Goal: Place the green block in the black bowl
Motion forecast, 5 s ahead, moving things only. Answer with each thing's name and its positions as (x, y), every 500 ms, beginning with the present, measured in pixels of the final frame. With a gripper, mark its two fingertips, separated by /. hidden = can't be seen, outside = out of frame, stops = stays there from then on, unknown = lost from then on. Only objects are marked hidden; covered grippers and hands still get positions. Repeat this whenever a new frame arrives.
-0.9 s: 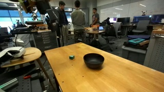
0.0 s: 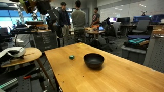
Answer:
green block: (72, 57) (72, 57) (72, 57) (72, 57) (72, 57) (72, 57) (72, 57) (72, 57) (71, 57) (72, 57) (76, 55)
gripper: (57, 30)/(54, 32) (64, 34)/(58, 36) (69, 40)/(62, 41) (73, 42)/(65, 43) (74, 47)/(66, 47) (73, 52)/(66, 51) (73, 55)/(66, 54) (74, 56)/(67, 55) (73, 57)/(70, 57) (74, 57)/(70, 56) (78, 55)/(74, 55)

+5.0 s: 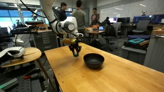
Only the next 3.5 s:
green block: (76, 55) (83, 51) (90, 50) (95, 55) (96, 60) (96, 62) stops
gripper: (78, 55)/(74, 55) (84, 51)/(81, 50) (92, 50)/(88, 49) (97, 56)/(93, 54) (97, 61)/(94, 60) (100, 62)/(95, 59) (101, 59)/(94, 56) (100, 51)/(93, 48)

